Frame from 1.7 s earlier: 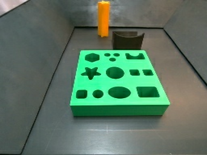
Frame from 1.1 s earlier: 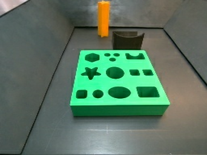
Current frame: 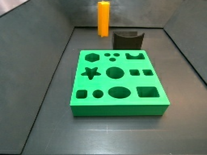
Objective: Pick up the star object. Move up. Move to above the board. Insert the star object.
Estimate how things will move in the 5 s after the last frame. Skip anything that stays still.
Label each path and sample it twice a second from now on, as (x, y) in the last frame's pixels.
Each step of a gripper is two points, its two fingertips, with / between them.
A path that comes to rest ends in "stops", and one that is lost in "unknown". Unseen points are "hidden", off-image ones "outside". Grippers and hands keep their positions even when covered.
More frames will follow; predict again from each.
orange star peg: (103, 19) (103, 19) (103, 19) (103, 19) (104, 19) (104, 19) (103, 18) (103, 11) (102, 4) (102, 0) hidden
gripper: outside (112, 3)/(98, 7) (111, 10)/(97, 14) (110, 12)/(97, 16) (106, 14)/(100, 16) (106, 14)/(100, 16) (105, 14)/(99, 15) (106, 8)/(99, 9) outside outside outside

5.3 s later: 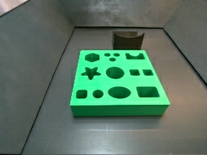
orange star peg: hidden hidden (96, 0) (98, 0) (99, 0) (98, 4) (97, 14) (96, 25) (95, 32) (95, 39) (94, 45)
gripper: outside outside outside outside outside outside outside (107, 11)/(90, 10) (105, 22)/(89, 21) (104, 32)/(89, 31) (103, 39)/(88, 37)

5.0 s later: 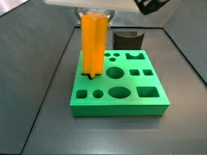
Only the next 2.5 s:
orange star peg: (94, 45) (90, 47) (90, 47) (95, 53) (95, 64) (95, 64)
green shape-sorting board: (116, 82) (116, 82) (116, 82) (119, 82) (120, 82) (121, 82)
gripper: (103, 39)/(88, 37) (99, 40)/(84, 39) (99, 40)/(84, 39) (103, 48)/(89, 47) (103, 57)/(90, 56) (103, 57)/(90, 56)

